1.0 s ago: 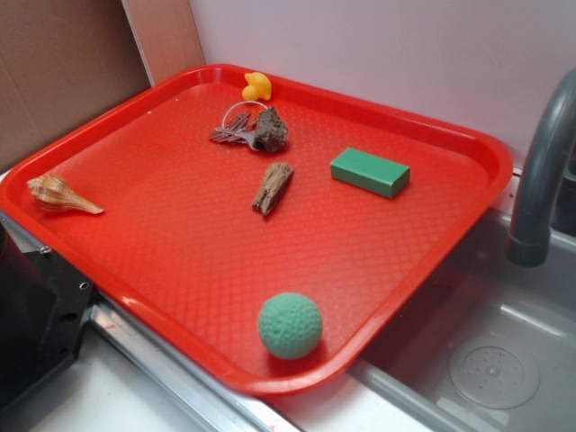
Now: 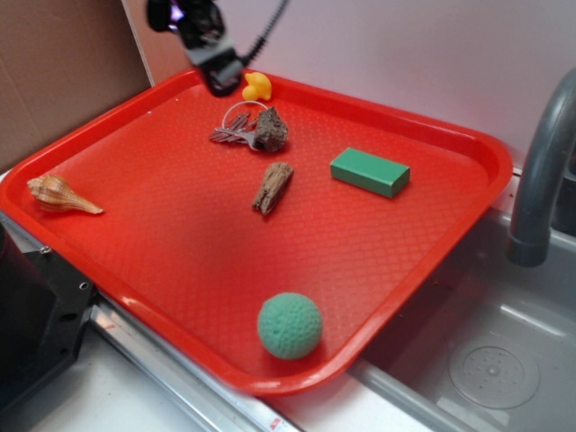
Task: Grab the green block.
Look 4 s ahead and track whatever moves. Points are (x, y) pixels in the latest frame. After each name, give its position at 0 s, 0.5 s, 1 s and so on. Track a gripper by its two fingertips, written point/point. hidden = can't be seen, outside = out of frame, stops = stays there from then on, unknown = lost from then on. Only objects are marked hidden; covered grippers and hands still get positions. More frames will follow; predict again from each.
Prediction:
green block: (370, 173) (370, 173) (368, 175) (368, 176) (344, 156) (286, 107) (228, 57) (173, 14) (131, 0)
robot's right gripper: (197, 25)/(232, 70) (382, 103)/(392, 146) (376, 154)/(373, 202) (352, 149)/(349, 196) (365, 166)/(367, 212) (364, 169)/(371, 200) (279, 121)/(297, 143) outside/(185, 8) outside

